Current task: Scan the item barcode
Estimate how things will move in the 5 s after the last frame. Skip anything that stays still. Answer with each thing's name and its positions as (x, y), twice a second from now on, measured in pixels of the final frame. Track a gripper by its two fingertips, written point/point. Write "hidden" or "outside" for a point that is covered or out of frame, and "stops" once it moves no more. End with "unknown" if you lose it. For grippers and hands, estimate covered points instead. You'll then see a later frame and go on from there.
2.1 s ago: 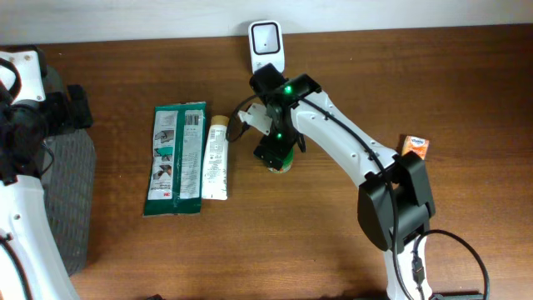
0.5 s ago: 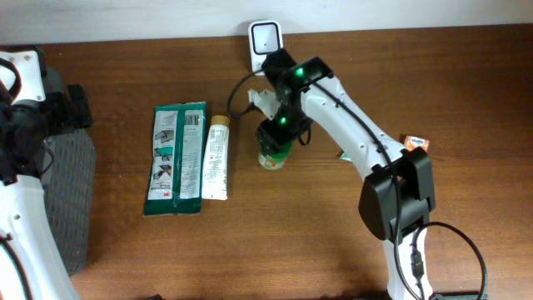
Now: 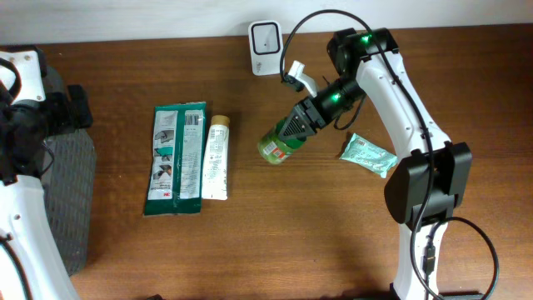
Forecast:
green-lidded jar: (281, 142) (279, 137) (277, 134) hidden hidden hidden hidden hidden (319, 90) (361, 123) (378, 124)
robot's right gripper: (277, 135)/(286, 130) (278, 132)/(283, 122) (276, 131)/(282, 121) (260, 99)/(275, 84) (254, 36)/(265, 19) (261, 32)/(267, 15) (263, 35)/(269, 18) (266, 49)/(275, 33) (305, 93)/(319, 87) (370, 114)/(387, 115) (369, 118)/(387, 119)

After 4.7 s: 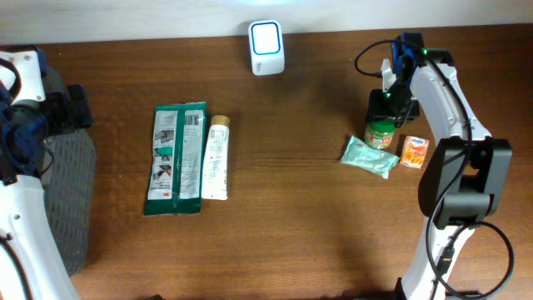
green-lidded jar: (381, 132) (376, 118) (378, 122) stops
white tube with gold cap: (217, 158) (217, 158) (217, 158) (217, 158) (217, 158) (217, 158) (221, 160) (244, 170) (250, 172) (247, 171) (253, 165)
robot's right gripper: (371, 122)/(387, 123) (369, 108)/(386, 109) (360, 108)/(397, 112) (263, 112)/(297, 106) (216, 150)/(237, 146) (208, 151)/(226, 150) (219, 157)/(221, 157) (243, 169)/(244, 169) (248, 171)/(259, 168) (244, 169)/(251, 169) (255, 155)/(255, 155)

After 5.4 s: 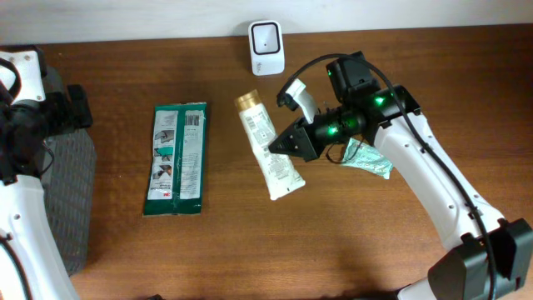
white tube with gold cap: (268, 147) (264, 145) (290, 96) (300, 82) (305, 78) (310, 73) (297, 30) (285, 43) (285, 43) (280, 44) (297, 84)
robot's right gripper: (268, 147)/(268, 147) (264, 146)/(264, 146) (288, 94)/(288, 94) (303, 87)/(303, 87) (307, 87)/(307, 87) (308, 79)/(308, 79) (297, 34)/(297, 34) (288, 51)/(288, 51) (287, 52)/(287, 52) (280, 61)/(280, 61) (304, 70)/(304, 69)

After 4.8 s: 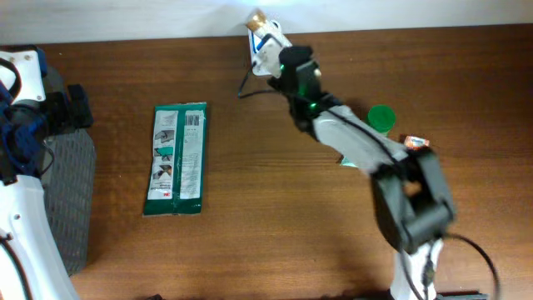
white tube with gold cap: (277, 45) (327, 142) (344, 176) (360, 175) stops
green and white 3M packet: (176, 158) (176, 158) (176, 158) (176, 158) (176, 158) (176, 158) (176, 158) (179, 162) (182, 166) (182, 166) (188, 165)
light teal wipes pack: (369, 157) (369, 157) (376, 157) (388, 156) stops
small orange pack: (414, 152) hidden (414, 152) hidden (426, 149) stops
robot's right gripper: (287, 54)/(287, 54) (320, 138)/(321, 138) (346, 175)/(346, 175) (320, 149)/(350, 148) (224, 139)/(253, 136) (195, 153)/(218, 151) (186, 159)/(204, 155) (200, 163)/(200, 163) (224, 157)/(225, 157) (185, 153)/(206, 144) (162, 168)/(179, 152)

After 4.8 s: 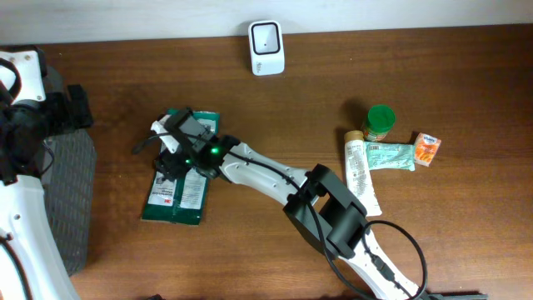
green and white 3M packet: (182, 166) (197, 164) (241, 152) (241, 152) (224, 153) stops
robot's left gripper: (31, 104)/(86, 96) (31, 104)/(86, 96) (31, 104)/(86, 96) (31, 104)/(86, 96) (31, 104)/(86, 96) (31, 104)/(86, 96) (31, 104)/(86, 96) (30, 104)/(86, 96) (31, 104)/(86, 96) (55, 82)/(107, 81) (170, 94)/(202, 99)
robot's right gripper: (156, 162)/(173, 146) (186, 170)/(205, 157) (231, 148)/(260, 141) (258, 145)/(284, 147) (237, 147)/(253, 151) stops

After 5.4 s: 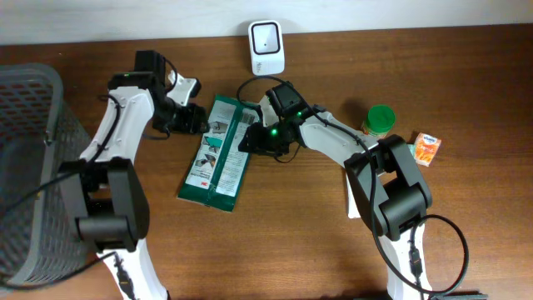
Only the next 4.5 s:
green and white 3M packet: (222, 152) (220, 152) (226, 149) (225, 149) (243, 126) (254, 114) (257, 115) (269, 89) (288, 48) (296, 23)
robot's left gripper: (188, 127)/(207, 128) (196, 142)/(197, 142) (207, 144)/(207, 144) (209, 144)/(209, 144) (181, 134)/(192, 132) (148, 124)/(179, 120) stops
robot's right gripper: (240, 148)/(253, 150) (236, 150)/(248, 153) (225, 136)/(235, 138) (231, 150)/(235, 151) (253, 121)/(253, 121) (261, 122)/(261, 122) (263, 124)/(263, 124) (265, 108)/(265, 108) (294, 58)/(295, 58) (303, 29)/(303, 29)

